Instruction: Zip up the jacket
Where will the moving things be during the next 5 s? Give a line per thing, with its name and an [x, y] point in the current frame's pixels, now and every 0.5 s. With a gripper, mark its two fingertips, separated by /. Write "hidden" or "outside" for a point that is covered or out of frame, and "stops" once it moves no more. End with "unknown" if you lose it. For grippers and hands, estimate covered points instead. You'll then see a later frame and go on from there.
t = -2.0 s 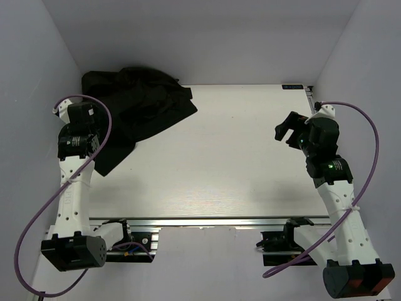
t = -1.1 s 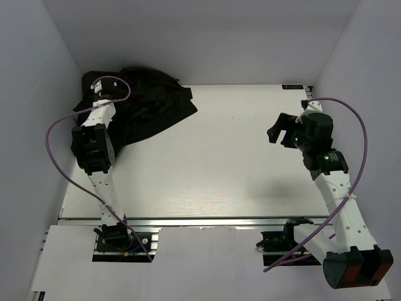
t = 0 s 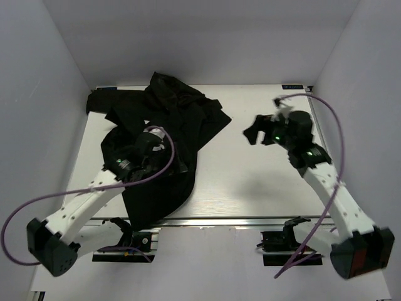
black hooded jacket: [159, 144] [159, 144] [159, 144] [159, 144] [159, 145] [164, 150] [183, 160] stops
left gripper: [184, 171]/[179, 157] [159, 146]/[153, 132] [158, 128]/[153, 115] [153, 132]/[149, 122] [151, 139]/[148, 135] [148, 145]/[146, 142] [152, 137]/[148, 131] [175, 141]/[174, 130] [208, 159]/[213, 147] [216, 161]/[221, 152] [205, 151]/[206, 148]
right gripper: [248, 142]/[264, 144] [201, 115]/[207, 123] [204, 132]/[210, 140] [223, 149]/[226, 158] [197, 127]/[201, 134] [206, 141]/[208, 144] [239, 170]/[240, 175] [242, 147]/[245, 158] [239, 134]/[244, 149] [243, 135]/[247, 152] [240, 137]/[244, 153]

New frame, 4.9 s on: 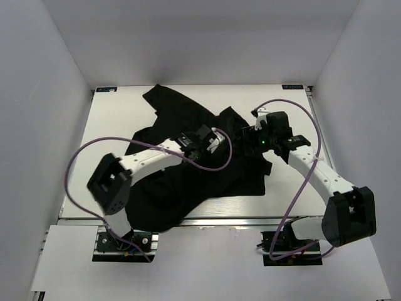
black hooded jacket: [184, 160] [184, 156] [184, 156] [183, 156] [180, 161] [179, 161] [179, 161] [181, 148] [205, 107] [213, 105] [223, 104]
left gripper: [216, 157]/[218, 154] [176, 135]/[175, 132] [174, 139]/[173, 135] [159, 133]/[156, 128] [154, 129]/[149, 120] [144, 133]/[138, 126] [141, 132]/[138, 129] [140, 125]/[138, 122] [137, 121]/[136, 117] [140, 123]/[139, 120] [132, 109]/[130, 106]
right gripper: [241, 135]/[245, 152] [238, 143]/[243, 157] [235, 143]/[239, 156] [238, 158]/[240, 163] [238, 166]/[242, 176] [239, 126]/[251, 133] [241, 137]/[244, 140] [244, 105]/[246, 107] [282, 57]/[284, 61] [298, 47]/[300, 52] [315, 34]/[317, 41]

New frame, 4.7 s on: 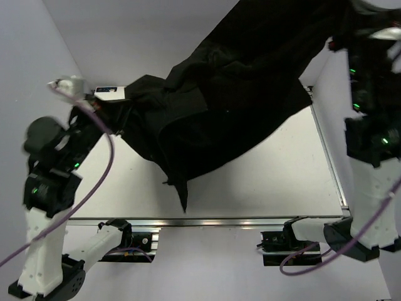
black hooded jacket: [226, 88] [221, 116] [205, 149] [204, 164] [204, 164] [202, 156] [200, 142] [200, 138] stops
left gripper: [130, 113]/[129, 109] [133, 107]/[131, 103] [148, 102]/[147, 98] [166, 102]/[158, 84] [166, 140]/[161, 132] [164, 144]/[161, 142] [162, 121]/[158, 117] [151, 131]/[146, 122] [157, 144]/[156, 133] [170, 153]/[174, 142] [195, 161]/[198, 149]
right gripper: [328, 34]/[330, 41] [305, 34]/[306, 40] [233, 42]/[235, 46] [225, 74]/[236, 85] [234, 148]/[239, 154] [232, 163]/[235, 165] [226, 134]/[231, 141] [219, 157]/[226, 166] [224, 168]/[229, 177] [233, 166]/[237, 177] [237, 169]/[239, 178]

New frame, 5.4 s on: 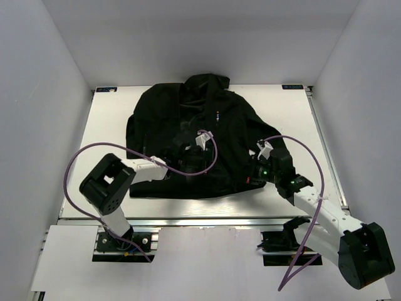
left gripper: [215, 167]/[217, 154] [228, 168]/[231, 157] [229, 167]/[230, 159] [225, 164]/[225, 161] [223, 166]/[223, 164] [225, 167]/[225, 164] [223, 169]/[223, 163] [220, 172]/[221, 161] [225, 172]/[226, 162] [229, 171]/[230, 162] [229, 165]/[229, 163]

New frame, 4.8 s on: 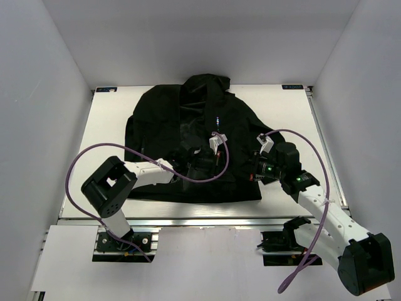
left gripper: [229, 167]/[230, 164] [227, 162]/[227, 160] [226, 161]/[226, 158] [226, 162]/[226, 159] [226, 162]/[226, 159] [226, 161]/[226, 159] [224, 159]/[224, 157] [222, 156]/[222, 153] [223, 154]/[223, 152] [223, 154]/[223, 152] [220, 156]/[220, 153]

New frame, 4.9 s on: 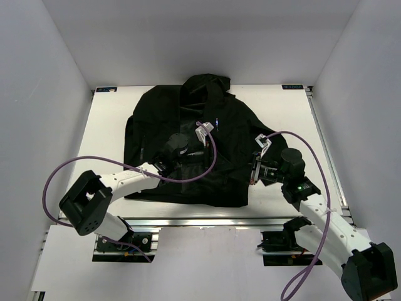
left gripper: [223, 154]/[223, 152] [190, 172]/[193, 162] [185, 181]/[189, 172] [185, 175]/[188, 171] [185, 174]/[186, 171] [185, 173]/[187, 171] [181, 174]/[184, 171] [180, 176]/[182, 173] [181, 177]/[183, 174] [181, 176]/[183, 173] [183, 173]/[185, 169]
right gripper: [239, 166]/[239, 169] [242, 175]/[241, 179] stops

